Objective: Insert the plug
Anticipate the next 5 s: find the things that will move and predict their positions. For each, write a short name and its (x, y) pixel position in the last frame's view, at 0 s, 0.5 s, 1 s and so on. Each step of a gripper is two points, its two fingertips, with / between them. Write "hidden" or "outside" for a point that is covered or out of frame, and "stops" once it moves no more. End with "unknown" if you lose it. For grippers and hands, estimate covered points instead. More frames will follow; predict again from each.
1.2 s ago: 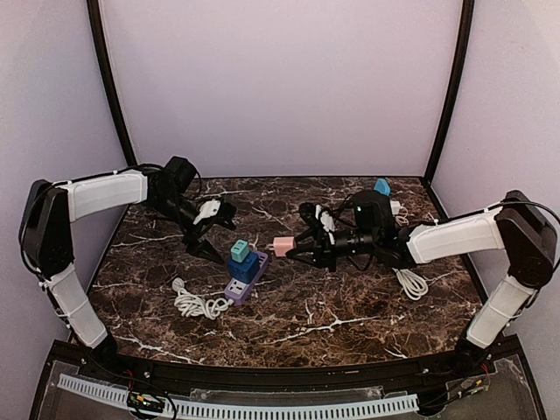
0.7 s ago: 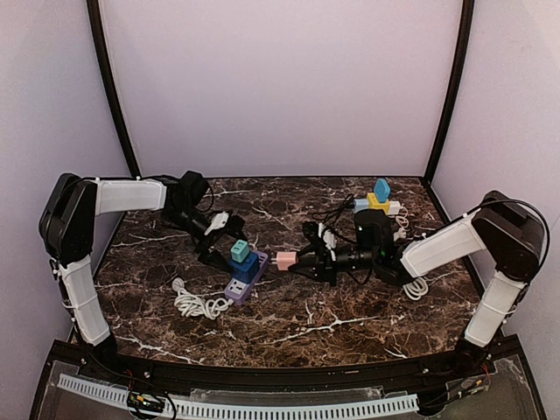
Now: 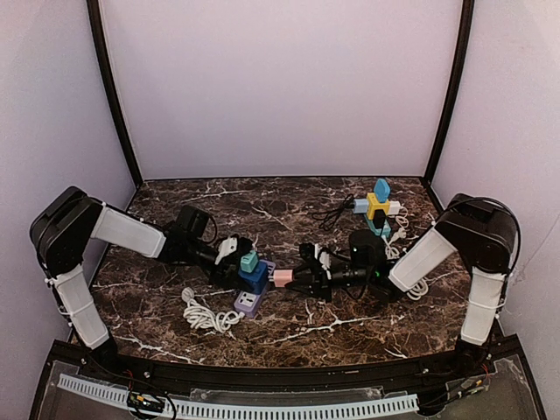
pink plug: (283, 277) (286, 285) (288, 283) (285, 279) (277, 270) (270, 262) (264, 256) (263, 251) hidden (280, 263) (280, 263)
blue cube socket with teal adapter: (253, 273) (260, 275) (261, 274) (260, 270) (254, 261) (248, 254) (243, 249) (246, 246) (256, 253) stops
purple power strip with white cord: (255, 290) (264, 290) (265, 289) (263, 285) (258, 278) (252, 272) (247, 265) (249, 262) (259, 269) stops
left gripper: (245, 287)/(254, 256) (255, 291)/(259, 262) (257, 291)/(260, 261) (255, 286)/(259, 257) (249, 279)/(252, 252) (244, 272)/(247, 247) (242, 266)/(242, 242) (245, 264)/(245, 239) (256, 273)/(254, 244) (256, 278)/(246, 238) (225, 253)/(200, 209)
right gripper: (286, 285)/(292, 272) (289, 292)/(295, 279) (291, 290)/(296, 277) (287, 286)/(293, 273) (279, 277)/(285, 264) (272, 270)/(279, 257) (266, 263)/(273, 251) (264, 257)/(271, 244) (271, 257)/(274, 239) (293, 244)/(298, 222) (330, 212)/(324, 195)

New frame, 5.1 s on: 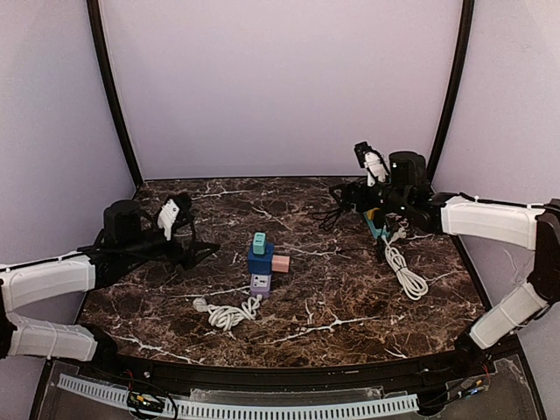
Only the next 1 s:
left gripper: (219, 248)/(190, 203) (169, 250)/(157, 215) (128, 252)/(130, 224)
right gripper: (338, 205)/(330, 189) (377, 226)/(373, 208) (409, 243)/(409, 223)

